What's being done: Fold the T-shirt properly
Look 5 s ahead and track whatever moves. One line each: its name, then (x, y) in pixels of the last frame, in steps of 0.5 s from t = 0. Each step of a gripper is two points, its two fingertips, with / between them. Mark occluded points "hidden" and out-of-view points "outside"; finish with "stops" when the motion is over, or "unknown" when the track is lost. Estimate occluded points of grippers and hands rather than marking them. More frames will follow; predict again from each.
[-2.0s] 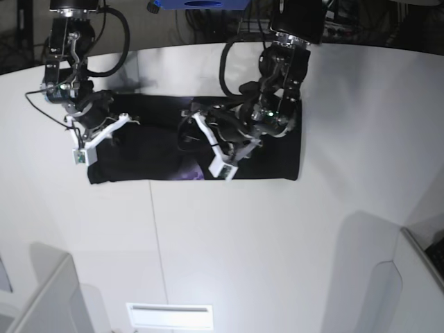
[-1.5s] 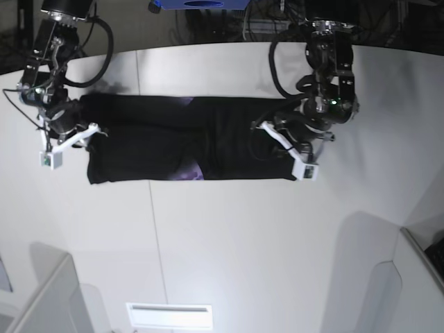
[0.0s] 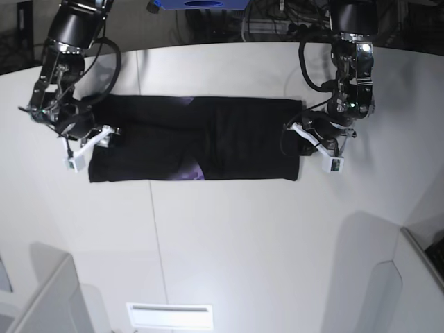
black T-shirt with sun print: (195, 138) (191, 144) (198, 150) (210, 150) (225, 151) (232, 149) (233, 149) (233, 147) (239, 144) (240, 140) (240, 140)
robot's left gripper: (300, 152)/(300, 152) (284, 156)/(283, 156) (273, 162)/(273, 162) (273, 161)/(273, 161) (273, 158)/(273, 158) (274, 156)/(274, 156) (280, 149)/(280, 149) (295, 129)/(295, 129) (364, 127)/(364, 127) (383, 118)/(383, 118) (351, 120)/(347, 119)
robot's right gripper: (120, 148)/(104, 143) (106, 161)/(103, 160) (141, 175)/(138, 175) (179, 173)/(176, 173) (218, 162)/(214, 163) (239, 153)/(236, 153) (252, 152)/(249, 152) (258, 148)/(245, 150) (278, 149)/(257, 151) (275, 166)/(269, 167) (209, 161)/(209, 161)

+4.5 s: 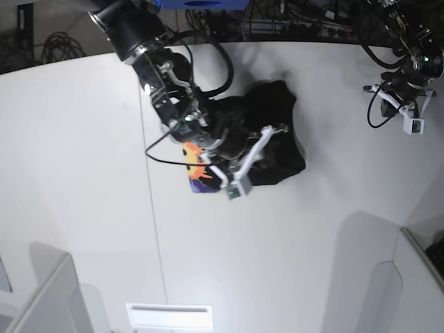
black T-shirt with sun print: (240, 140) (240, 140) (240, 140) (238, 139) (234, 136) (229, 130) (225, 121) (221, 119) (218, 120) (219, 123) (219, 127)
robot's left gripper: (383, 118)/(383, 118) (351, 120)/(347, 119) (313, 134)/(283, 130) (272, 154)/(245, 158) (254, 148)/(249, 148) (243, 154)/(239, 149) (227, 147)/(226, 141) (213, 141)/(215, 135) (206, 139)/(208, 133) (202, 161)/(210, 130) (193, 201)/(200, 158)
robot's right gripper: (275, 166)/(269, 167) (209, 161)/(209, 161) (206, 153)/(205, 153) (192, 156)/(191, 156) (142, 152)/(141, 152) (127, 136)/(127, 136) (122, 119)/(121, 119) (125, 113)/(125, 113) stops

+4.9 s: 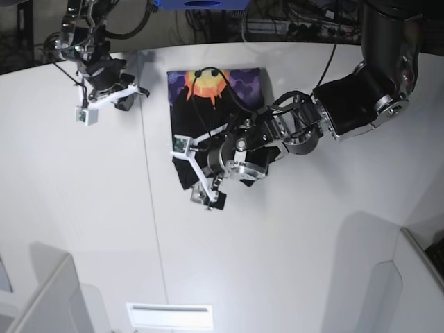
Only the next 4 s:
robot's left gripper: (196, 186)/(206, 145) (215, 189)/(214, 184) (253, 161)/(253, 160) (271, 107)/(271, 107) (270, 31)/(270, 31) outside outside outside unknown
robot's right gripper: (125, 113)/(124, 113) (119, 116)/(118, 116) (99, 118)/(98, 118) (112, 88)/(112, 88) (123, 22)/(122, 22) outside outside outside unknown

